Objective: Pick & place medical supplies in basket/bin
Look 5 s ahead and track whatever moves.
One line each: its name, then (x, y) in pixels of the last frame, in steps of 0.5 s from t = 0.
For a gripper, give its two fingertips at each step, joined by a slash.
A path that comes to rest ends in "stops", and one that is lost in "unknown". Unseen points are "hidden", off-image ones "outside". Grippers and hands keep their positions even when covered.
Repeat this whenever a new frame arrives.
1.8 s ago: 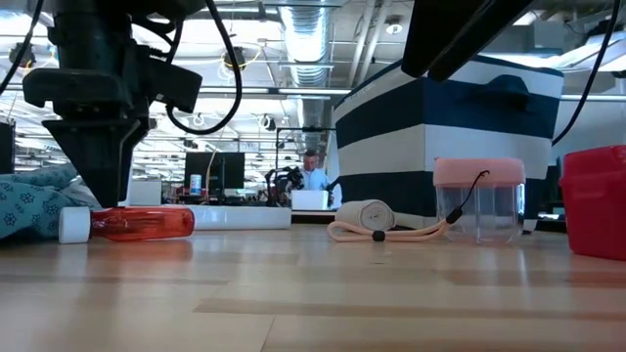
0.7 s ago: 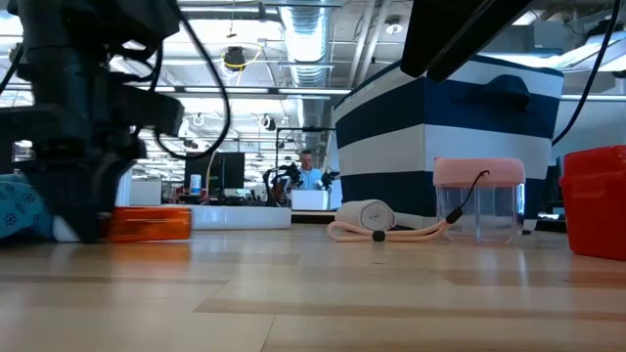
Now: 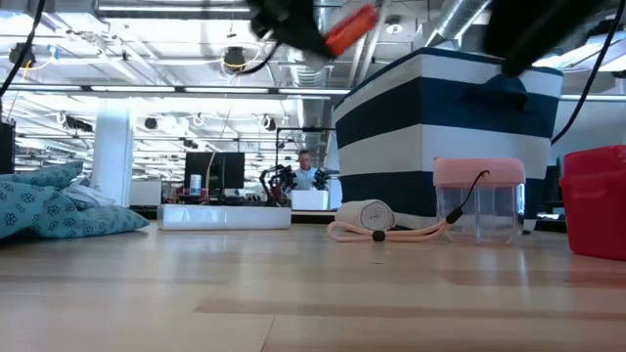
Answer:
red bottle with white cap: (345, 33) (366, 8) (392, 38) hidden hidden hidden hidden hidden hidden hidden hidden
robot's left gripper: (326, 61)/(332, 61) (367, 17)/(373, 11) (387, 59)/(393, 55) (378, 89)/(389, 82) (370, 32)/(377, 22) (312, 2)/outside outside (268, 7)/outside (266, 14)/(269, 6) stops
robot's right gripper: (481, 84)/(498, 96) (599, 43)/(589, 74) outside/(615, 94) outside outside (513, 128)/(529, 138) (340, 144)/(365, 138) (339, 184)/(358, 174) (323, 189)/(342, 181) (351, 244)/(362, 226) (344, 249)/(352, 235)

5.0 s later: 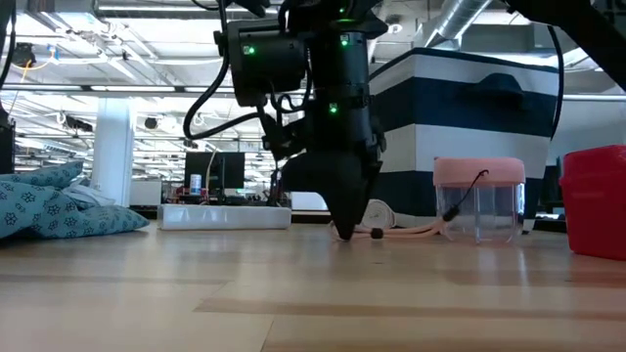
clear container with pink lid and strap: (478, 200) (478, 200) (478, 199) (500, 160) (537, 96) (575, 31) (569, 29) hidden hidden hidden hidden
robot's left gripper: (263, 17)/(267, 9) (263, 17)/(267, 10) (260, 19)/(264, 11) (257, 21)/(262, 14) (257, 21)/(262, 14) (258, 21)/(262, 14) (271, 41)/(276, 35) (280, 44)/(283, 37) (278, 43)/(281, 37) (274, 44)/(276, 37) (273, 44)/(276, 37)
robot's right gripper: (344, 249)/(352, 235) (350, 247)/(351, 246) (352, 126)/(352, 126) outside outside outside outside outside (416, 96)/(416, 96) (408, 116)/(412, 114) (414, 81)/(424, 78)

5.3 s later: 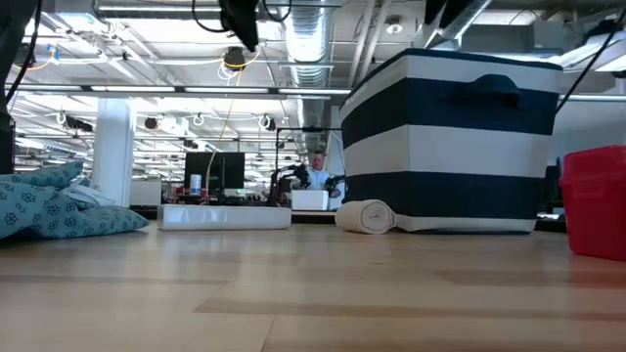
white plastic box with teal label: (224, 217) (224, 217) (224, 217) (228, 217) (232, 217) (246, 212) (258, 218) (258, 226) (259, 229) (259, 234) (257, 236)
robot's left gripper: (253, 52)/(255, 46) (238, 30)/(241, 24) (205, 75)/(205, 71) (185, 160)/(183, 157) (184, 178)/(189, 180) (196, 217)/(201, 214) (201, 180)/(198, 166) (200, 189)/(203, 188) (190, 239)/(191, 239) (192, 186)/(186, 183) (191, 191)/(187, 195)
robot's right gripper: (424, 34)/(437, 37) outside (530, 9)/(538, 24) (530, 43)/(542, 54) (513, 90)/(526, 93) (445, 73)/(468, 88) (362, 89)/(390, 108) (328, 220)/(368, 232) (301, 210)/(343, 225) (293, 221)/(346, 243) (299, 178)/(351, 218)

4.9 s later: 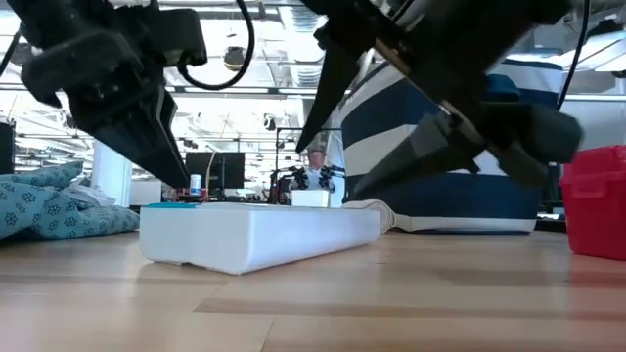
white plastic box with teal label: (258, 236) (257, 237) (261, 239) (263, 239) (266, 240) (268, 241) (249, 237) (217, 227) (205, 226) (212, 233) (220, 241)
robot's left gripper: (188, 183)/(184, 186) (198, 245)/(188, 254) (202, 202)/(192, 217) (236, 154)/(226, 166) (250, 196)/(243, 205) (245, 238)/(240, 253) (227, 242)/(219, 259) (199, 233)/(187, 252) (170, 216)/(153, 236) (158, 221)/(142, 239) (166, 195)/(152, 212)
robot's right gripper: (297, 166)/(348, 204) (303, 221)/(353, 265) (302, 214)/(352, 257) (300, 210)/(349, 253) (290, 205)/(337, 250) (296, 223)/(349, 272) (279, 213)/(332, 261) (249, 185)/(300, 242) (230, 162)/(276, 225) (213, 168)/(259, 223) (274, 221)/(330, 271)

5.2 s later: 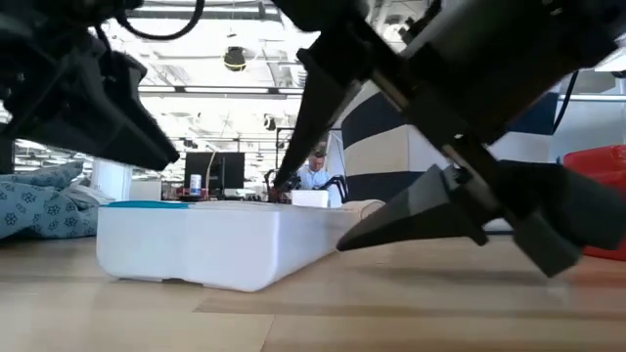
white plastic box with teal label: (223, 243) (225, 240) (218, 231) (190, 197) (198, 162) (214, 100) (269, 42) (339, 11) (415, 14) hidden hidden
robot's left gripper: (177, 159)/(165, 169) (198, 220)/(189, 239) (205, 236)/(193, 255) (217, 231)/(205, 249) (225, 216)/(212, 233) (248, 140)/(243, 145) (271, 99)/(272, 102) outside outside (418, 44)/(428, 37) outside
robot's right gripper: (276, 203)/(329, 255) (265, 216)/(321, 268) (249, 208)/(300, 256) (223, 180)/(272, 232) (228, 161)/(275, 213) (246, 108)/(287, 157) (257, 65)/(295, 111) outside outside (453, 25)/(475, 31) outside/(472, 7)

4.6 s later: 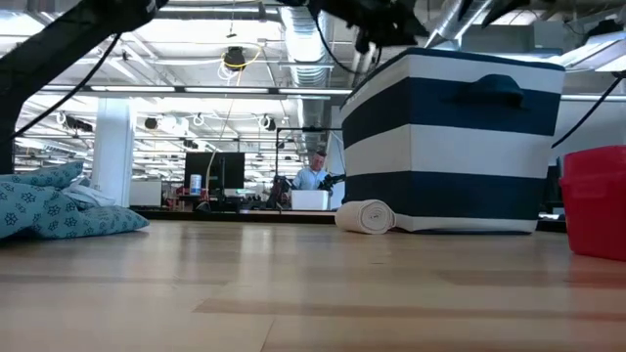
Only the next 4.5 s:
beige bandage roll: (365, 217) (365, 217) (365, 217) (365, 217) (365, 217) (365, 217) (365, 217) (365, 217) (388, 217) (442, 219)
robot's left gripper: (418, 41)/(428, 34) outside outside outside outside (230, 100)/(231, 96) (281, 182)/(289, 183) (338, 211)/(340, 212) (359, 224)/(359, 224) (377, 214)/(377, 214)
robot's right gripper: (456, 26)/(478, 32) outside outside outside outside/(356, 7) (327, 23)/(357, 44) (306, 65)/(338, 82) (301, 86)/(333, 105) (342, 90)/(372, 109) (453, 115)/(478, 128)

